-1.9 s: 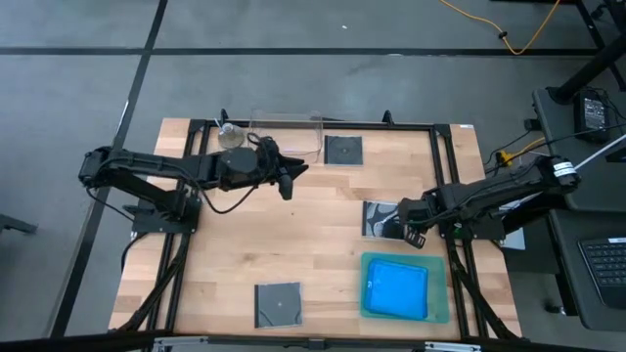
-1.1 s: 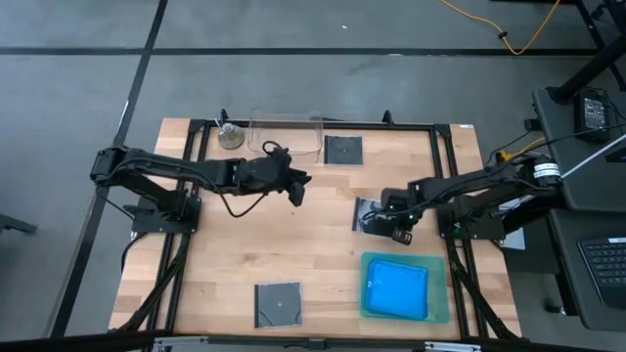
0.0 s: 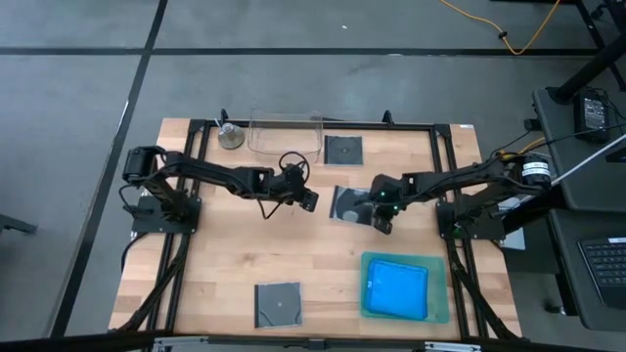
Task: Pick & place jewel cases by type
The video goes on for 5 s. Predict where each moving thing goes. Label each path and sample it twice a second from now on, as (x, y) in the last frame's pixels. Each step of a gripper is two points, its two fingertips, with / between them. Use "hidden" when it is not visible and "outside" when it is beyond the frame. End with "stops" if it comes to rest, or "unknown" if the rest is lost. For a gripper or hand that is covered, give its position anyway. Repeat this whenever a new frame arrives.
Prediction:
black CD jewel case: (353, 205) (346, 202) (342, 200) (340, 199) (341, 199) (343, 198) (345, 197) (347, 193) stops
robot's left gripper: (306, 194)/(315, 198) (315, 190)/(324, 193) (320, 196)/(329, 199) (320, 196)/(329, 198) (320, 198)/(329, 200) (324, 197)/(333, 199) (328, 194)/(336, 196) (332, 189)/(340, 191) (336, 188)/(343, 190) (336, 199)/(344, 202) (334, 195)/(342, 197)
robot's right gripper: (375, 215)/(375, 215) (370, 212)/(370, 211) (364, 209)/(364, 209) stops

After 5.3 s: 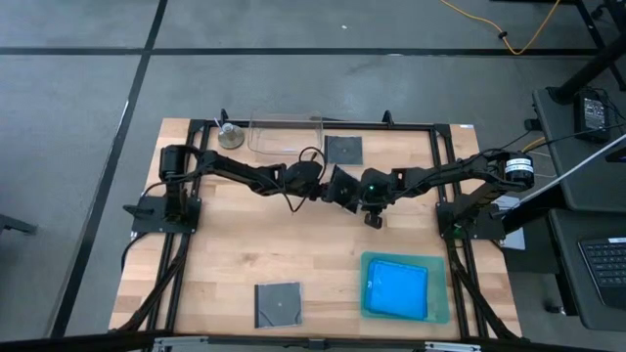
black CD jewel case: (347, 190) (348, 193) (349, 195) (348, 173) (335, 140) (326, 126) (323, 131) (322, 139) (319, 148) (310, 156) (304, 158)
robot's left gripper: (334, 193)/(341, 194) (336, 196)/(339, 197) (337, 195)/(338, 195) (337, 178)/(337, 178) (319, 144)/(320, 144) (306, 132)/(307, 132) (300, 136)/(301, 138) (299, 145)/(300, 146) (294, 151)/(294, 153) (282, 158)/(282, 159) (278, 161)/(279, 162)
robot's right gripper: (363, 209)/(363, 209) (363, 209)/(363, 209) (364, 210)/(364, 209) (369, 203)/(369, 202) (369, 183)/(369, 183) (368, 175)/(368, 175) stops

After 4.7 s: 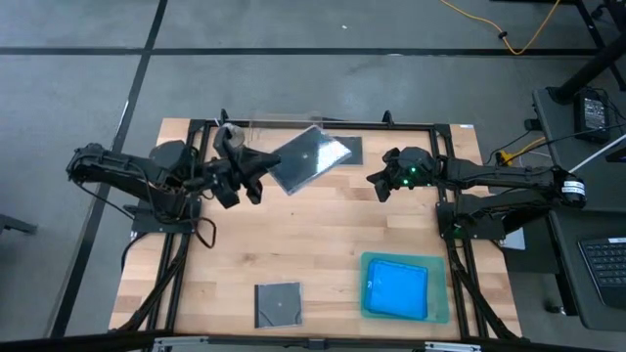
black CD jewel case: (306, 159) (304, 164) (304, 172) (304, 174) (305, 168) (304, 159) (303, 163) (305, 175) (305, 193) (304, 211) (306, 175)
robot's left gripper: (280, 159)/(280, 161) (277, 166)/(278, 167) (278, 175)/(278, 175) (278, 174)/(278, 175) (278, 168)/(279, 170) (278, 163)/(279, 165) (278, 162)/(278, 163) (281, 172)/(281, 173) (279, 202)/(279, 201) (280, 210)/(280, 209) (285, 178)/(285, 178)

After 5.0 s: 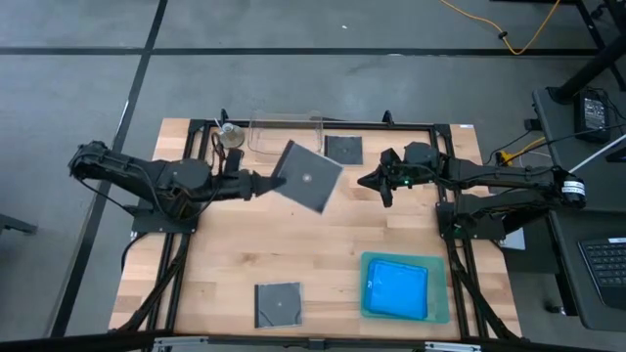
black CD jewel case: (307, 177) (288, 143) (283, 133) (283, 125) (289, 126) (296, 133) (297, 137) (298, 139) (299, 140) (297, 142) (293, 143)
robot's left gripper: (285, 181)/(285, 180) (272, 152)/(273, 152) (271, 143)/(272, 143) (270, 132)/(271, 132) (284, 131)/(285, 131) (293, 139)/(294, 139) (293, 142)/(294, 141) (297, 143)/(298, 143) (294, 143)/(297, 143) (285, 147)/(291, 147) (279, 149)/(287, 150)

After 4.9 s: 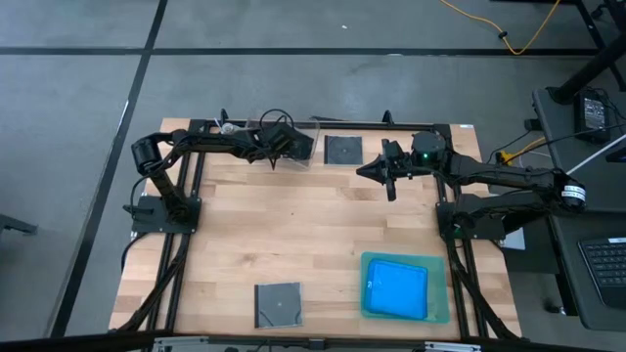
robot's left gripper: (280, 149)/(287, 150) (272, 145)/(281, 146) (271, 147)/(279, 149) (268, 151)/(279, 154) (265, 149)/(277, 153) (273, 133)/(284, 136) (286, 161)/(292, 169) (292, 193)/(296, 204) (289, 246)/(293, 252) (283, 298)/(283, 298) (276, 307)/(276, 307)
robot's right gripper: (357, 172)/(357, 171) (357, 173)/(357, 172) (357, 171)/(357, 169) (358, 172)/(358, 171) (358, 174)/(358, 173) (358, 173)/(358, 172) (359, 176)/(358, 175) (359, 188)/(359, 186) (359, 202)/(359, 201) (360, 203)/(359, 202) (358, 198)/(357, 197)

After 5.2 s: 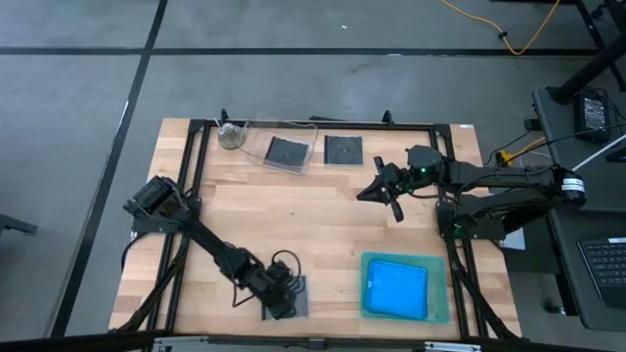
black CD jewel case: (285, 297) (294, 266) (304, 234) (310, 215) (310, 215) (310, 215) (308, 214) (308, 214) (309, 214) stops
robot's left gripper: (281, 299)/(281, 299) (296, 258)/(296, 258) (304, 219)/(304, 219) (309, 211)/(309, 211) (265, 206)/(265, 206) (268, 212)/(270, 213) (277, 205)/(284, 208) (277, 209)/(286, 211) (288, 214)/(295, 216) (293, 213)/(300, 214) (295, 217)/(302, 219)
robot's right gripper: (358, 198)/(357, 197) (358, 200)/(358, 198) (363, 205)/(362, 204) (362, 201)/(362, 201) (349, 213)/(349, 213) (335, 217)/(335, 217) stops

